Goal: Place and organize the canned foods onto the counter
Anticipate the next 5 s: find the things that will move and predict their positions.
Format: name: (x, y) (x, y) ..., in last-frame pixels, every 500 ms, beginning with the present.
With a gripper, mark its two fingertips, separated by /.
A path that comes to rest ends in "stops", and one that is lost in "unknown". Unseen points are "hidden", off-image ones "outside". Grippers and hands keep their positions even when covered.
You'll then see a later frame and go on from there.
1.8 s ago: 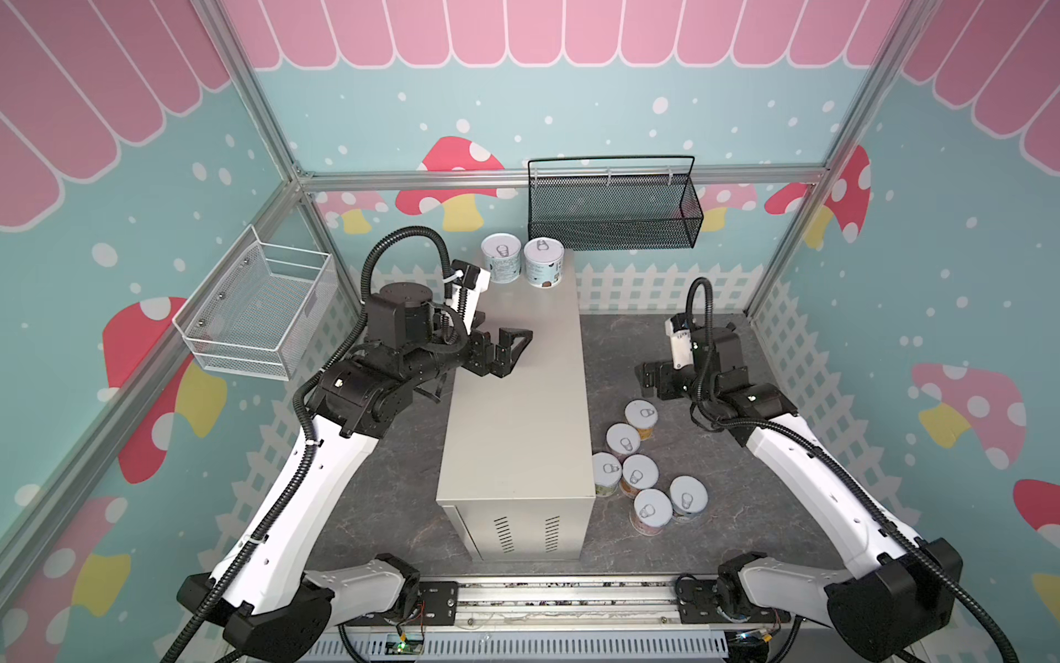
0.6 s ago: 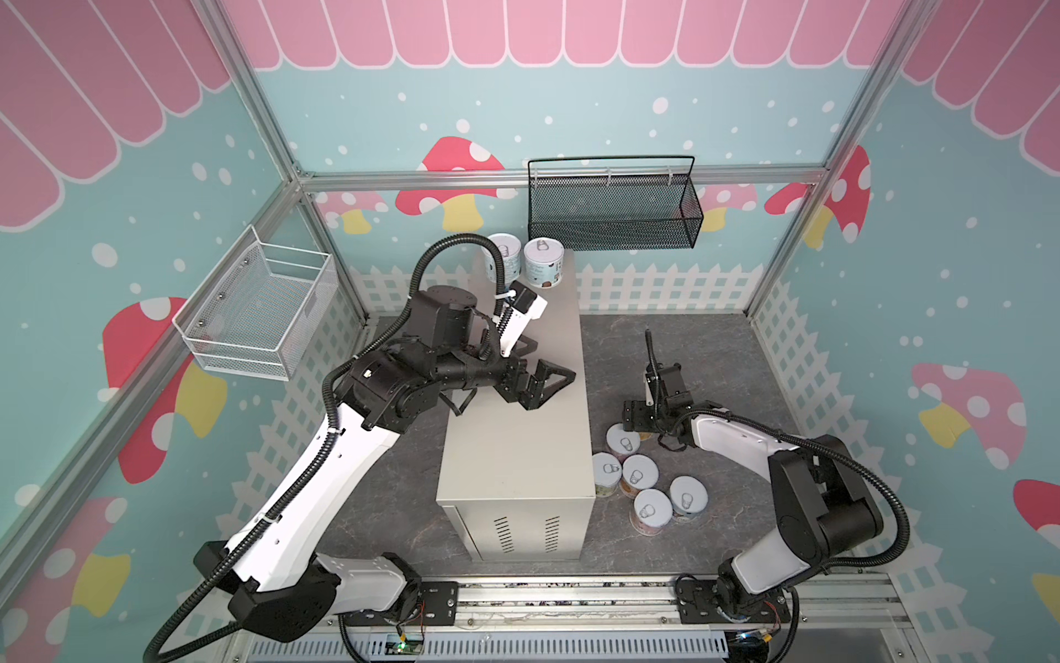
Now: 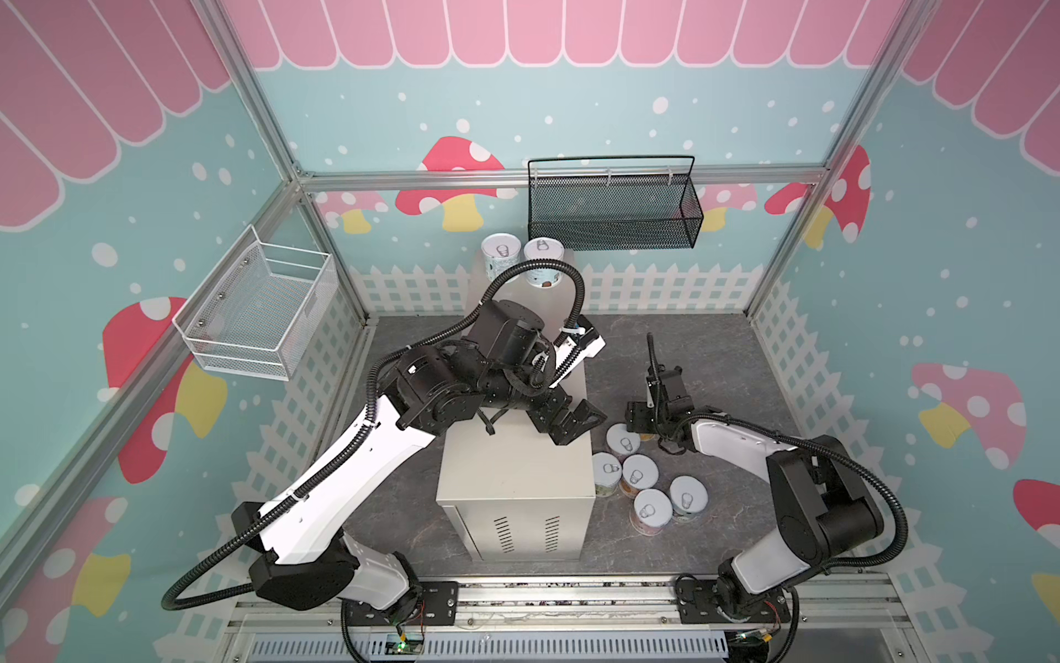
yellow can: (644, 421) (644, 376) (643, 331) (619, 318) (569, 328) (532, 331) (522, 331) (523, 330) (523, 330) (511, 321) (498, 312)
robot's left gripper: (570, 376)/(603, 419) (549, 353)/(588, 396) (511, 337)/(556, 380) (475, 332)/(525, 372) (469, 335)/(519, 373) (454, 332)/(507, 367) (468, 337)/(518, 371) (493, 335)/(541, 363) (494, 319)/(542, 337) (486, 312)/(527, 324) (476, 308)/(513, 317)
robot's right gripper: (628, 412)/(655, 417) (632, 403)/(661, 402) (628, 339)/(658, 327) (608, 326)/(628, 301) (551, 336)/(565, 309) (515, 342)/(531, 314) (503, 325)/(524, 294) (546, 294)/(587, 269) (576, 312)/(620, 291) (559, 307)/(600, 290) (551, 287)/(588, 270)

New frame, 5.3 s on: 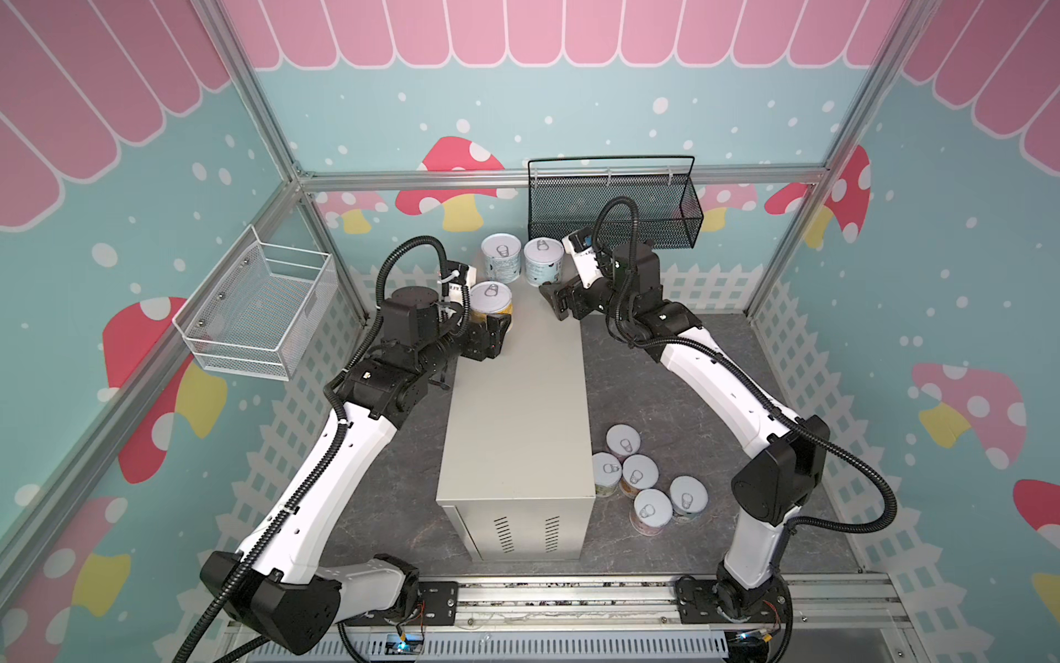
yellow can: (490, 307) (490, 307) (490, 307) (496, 299) (500, 293) stops
robot's left gripper: (471, 308)/(509, 318) (472, 311)/(509, 320) (472, 310)/(509, 320) (482, 303)/(512, 311) (485, 296)/(515, 304) (482, 293)/(511, 300) (483, 291)/(513, 298) (479, 291)/(521, 301) (451, 310)/(498, 319) (419, 330)/(469, 333) (403, 338)/(451, 336)
robot's right gripper: (542, 286)/(576, 268) (538, 277)/(570, 260) (538, 277)/(570, 260) (574, 314)/(610, 293) (593, 354)/(628, 328) (594, 361)/(628, 334) (595, 364)/(628, 337) (597, 366)/(632, 339) (601, 361)/(638, 342) (607, 353)/(648, 343) (605, 365)/(645, 358)

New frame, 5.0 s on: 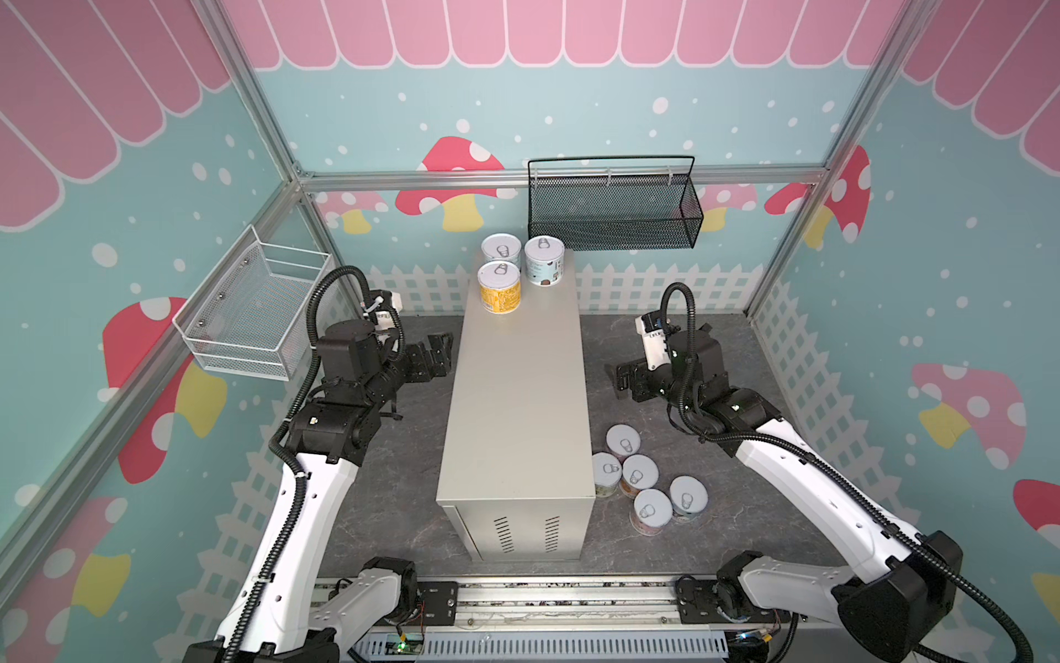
robot's left gripper: (403, 338)/(451, 336) (411, 338)/(456, 335) (419, 336)/(460, 330) (440, 335)/(481, 329) (444, 336)/(484, 332) (447, 336)/(484, 341) (445, 336)/(482, 344) (446, 334)/(483, 340) (448, 336)/(484, 343) (458, 337)/(494, 346) (454, 335)/(494, 343)
robot's right gripper: (605, 365)/(645, 358) (617, 379)/(659, 376) (618, 384)/(660, 384) (616, 384)/(658, 385) (626, 384)/(668, 386) (623, 400)/(664, 402) (624, 403)/(666, 406) (616, 425)/(656, 426) (608, 435)/(645, 437) (601, 441)/(638, 442) (606, 436)/(637, 436)

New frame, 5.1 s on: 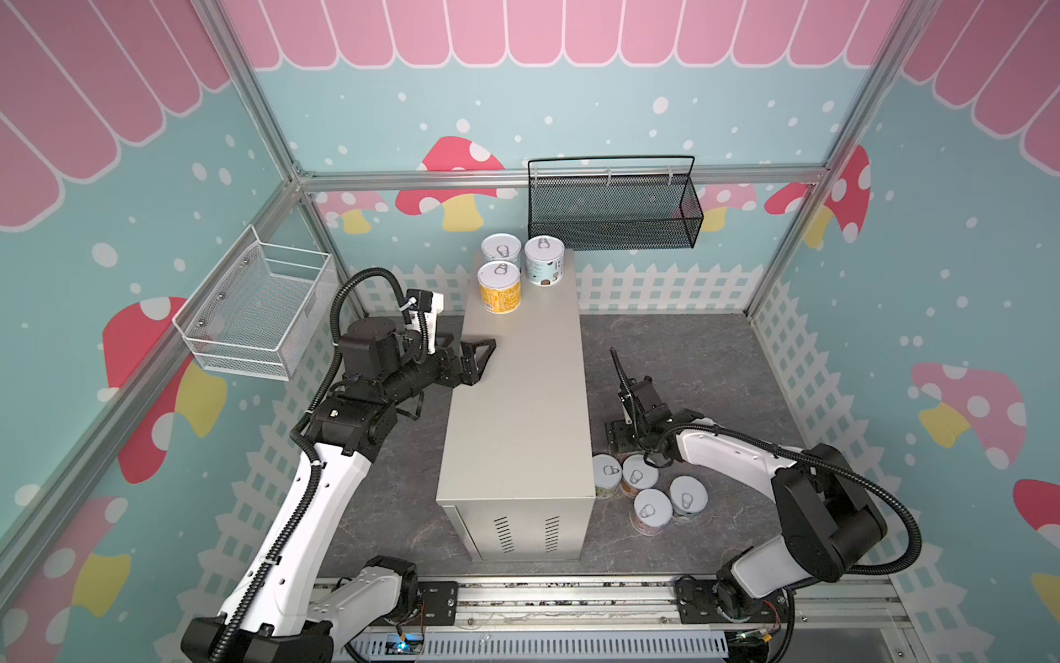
pink can: (623, 443) (623, 443) (623, 443) (625, 437) (631, 422) (634, 368) (634, 335) (596, 346) (565, 343) (550, 328) (548, 323)
robot's left gripper: (454, 336)/(494, 343) (465, 335)/(505, 344) (465, 333)/(507, 342) (468, 332)/(515, 343) (490, 336)/(536, 357) (487, 344)/(532, 368) (522, 347)/(555, 382) (514, 358)/(546, 398) (495, 355)/(534, 392) stops
robot's right gripper: (607, 434)/(637, 434) (607, 438)/(641, 436) (606, 443)/(639, 438) (610, 443)/(639, 438) (616, 424)/(646, 418) (616, 371)/(649, 359) (618, 342)/(650, 322) (583, 356)/(604, 331) (542, 348)/(560, 323) (524, 324)/(548, 299) (537, 336)/(567, 309)

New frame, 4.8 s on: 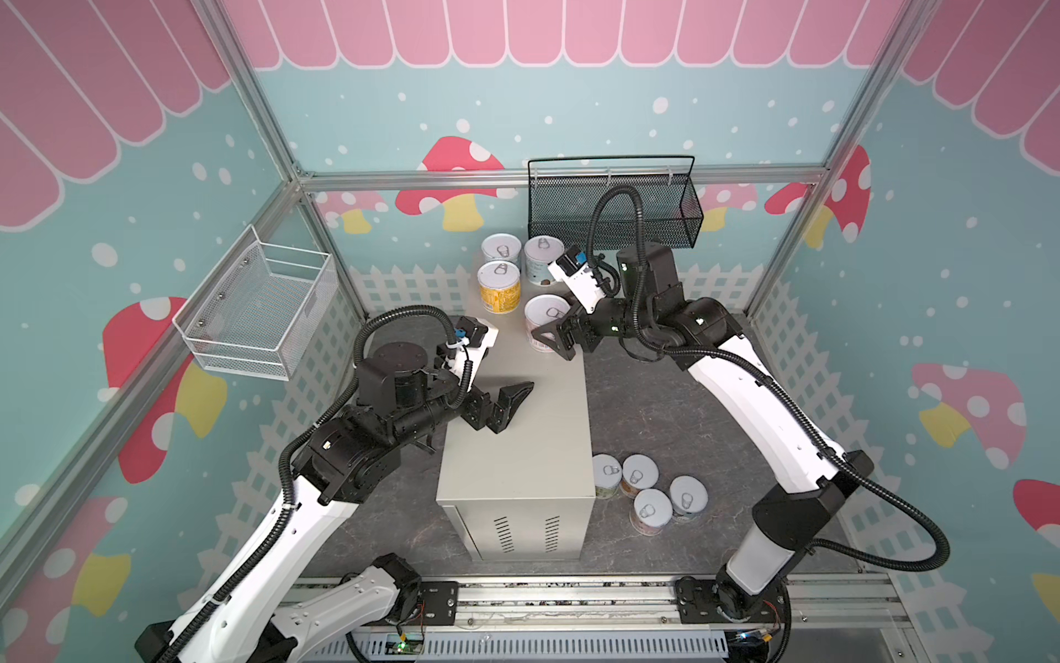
pink can: (548, 323) (548, 322) (550, 317) (549, 307) (548, 298) (547, 288) stops
robot's left gripper: (490, 352)/(531, 386) (490, 349)/(532, 381) (486, 350)/(528, 381) (483, 351)/(525, 379) (483, 349)/(525, 378) (483, 349)/(525, 378) (483, 349)/(525, 377) (484, 350)/(526, 378) (490, 350)/(531, 378) (555, 361)/(590, 403) (589, 385)/(623, 433)
robot's right gripper: (531, 331)/(560, 305) (536, 338)/(565, 314) (538, 329)/(561, 313) (536, 310)/(559, 297) (539, 301)/(563, 290) (535, 300)/(559, 288) (535, 299)/(560, 286) (541, 317)/(576, 301) (602, 351)/(643, 340) (627, 421)/(669, 418) (628, 461)/(669, 462)

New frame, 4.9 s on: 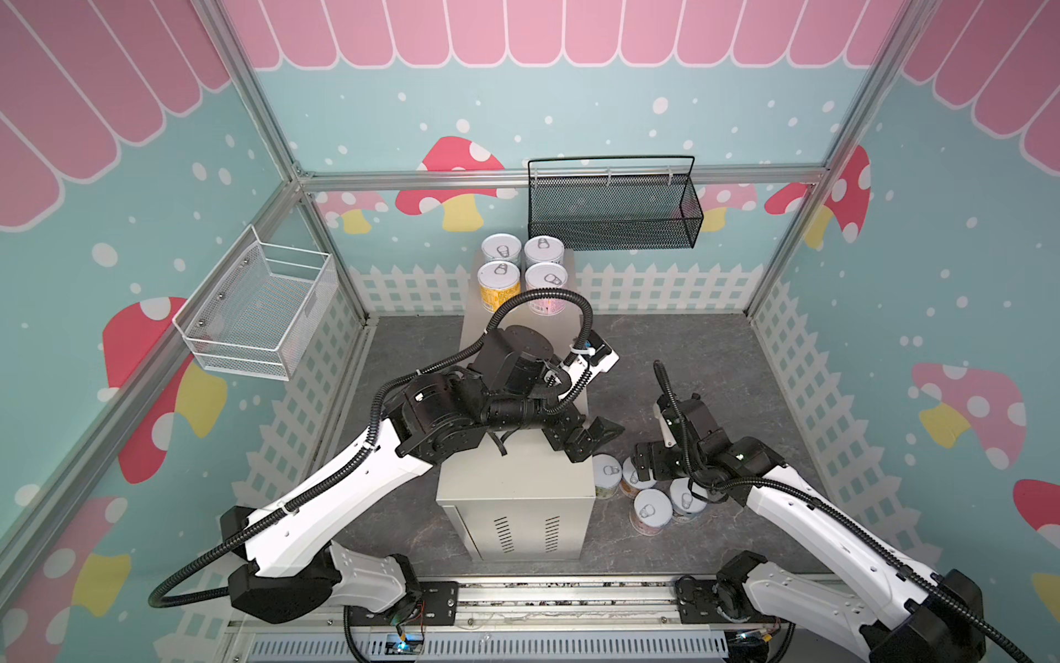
orange and white can: (638, 476) (638, 476) (638, 476) hidden hidden hidden hidden (646, 414) (646, 383) (634, 344) (591, 342)
robot's left gripper: (586, 383)/(620, 430) (584, 382)/(620, 429) (584, 375)/(621, 422) (583, 373)/(621, 420) (581, 371)/(619, 418) (585, 373)/(622, 419) (586, 373)/(624, 418) (580, 366)/(618, 412) (530, 347)/(569, 390) (481, 336)/(526, 375) (476, 338)/(522, 375)
robot's right gripper: (629, 456)/(670, 457) (623, 478)/(664, 481) (621, 483)/(654, 486) (620, 477)/(652, 481) (614, 460)/(647, 463) (616, 450)/(649, 453) (619, 444)/(649, 447) (625, 430)/(656, 431) (627, 380)/(661, 374) (617, 347)/(649, 329) (577, 349)/(600, 326)

